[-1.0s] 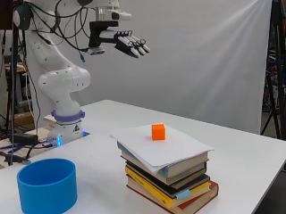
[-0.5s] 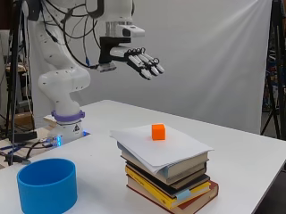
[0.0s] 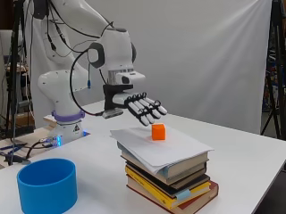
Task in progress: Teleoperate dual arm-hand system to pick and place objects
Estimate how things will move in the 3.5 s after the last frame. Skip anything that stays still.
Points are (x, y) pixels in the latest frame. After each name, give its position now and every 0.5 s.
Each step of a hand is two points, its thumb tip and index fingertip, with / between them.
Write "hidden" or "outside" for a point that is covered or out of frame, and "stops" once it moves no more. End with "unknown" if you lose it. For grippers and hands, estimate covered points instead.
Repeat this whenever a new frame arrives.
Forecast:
orange cube: (158, 132) (152, 119) (111, 84) (43, 99) (41, 133) (51, 146) hidden hidden
five-fingered robot hand: (149, 115)/(166, 113) (144, 119)/(155, 115) (103, 86)/(110, 78) (37, 99)/(39, 92) (39, 130)/(36, 130) (63, 137)/(41, 141) (89, 95)/(62, 95) (109, 41)/(104, 33)

